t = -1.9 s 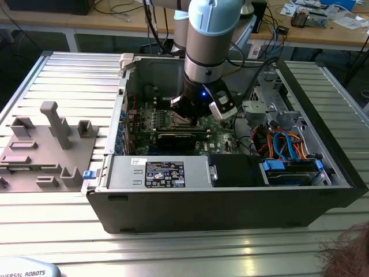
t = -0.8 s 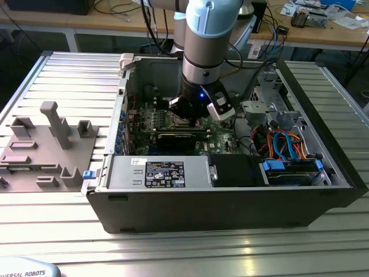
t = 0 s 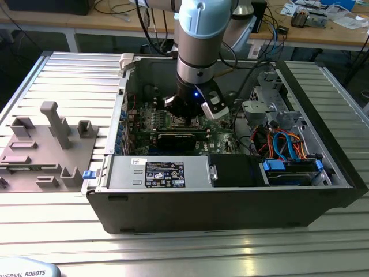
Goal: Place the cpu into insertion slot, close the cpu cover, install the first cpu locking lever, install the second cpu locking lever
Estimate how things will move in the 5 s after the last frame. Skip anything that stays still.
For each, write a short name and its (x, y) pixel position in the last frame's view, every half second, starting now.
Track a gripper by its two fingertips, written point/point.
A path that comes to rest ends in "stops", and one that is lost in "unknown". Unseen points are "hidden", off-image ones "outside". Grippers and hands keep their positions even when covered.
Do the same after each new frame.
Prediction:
gripper: (188, 124)/(188, 124) (185, 124)/(184, 124) (181, 126)/(180, 126) (177, 127)/(176, 127) (173, 127)/(173, 127) (171, 127)/(170, 127) (169, 127)/(169, 127) (169, 127)/(169, 127) (169, 127)/(169, 127) (173, 126)/(173, 126) (178, 125)/(178, 125)

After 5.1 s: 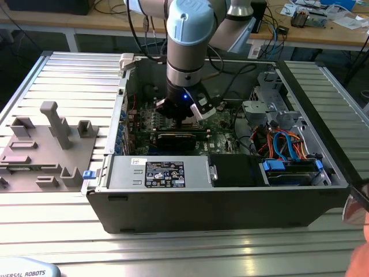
gripper: (179, 124)/(179, 124) (183, 123)/(183, 123) (185, 122)/(185, 122) (185, 121)/(185, 121) (185, 120)/(185, 120) (185, 119)/(185, 119) (185, 118)/(185, 118) (185, 117)/(185, 117) (185, 116)/(185, 116) (185, 113)/(185, 113) (186, 111)/(186, 111)

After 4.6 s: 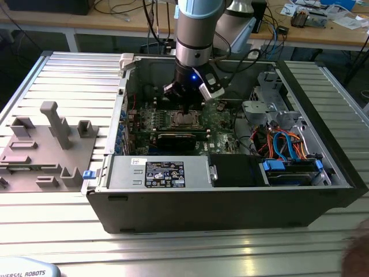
gripper: (185, 113)/(185, 113) (186, 110)/(186, 110) (186, 109)/(186, 109) (186, 108)/(186, 108) (186, 108)/(186, 108) (186, 107)/(186, 107) stops

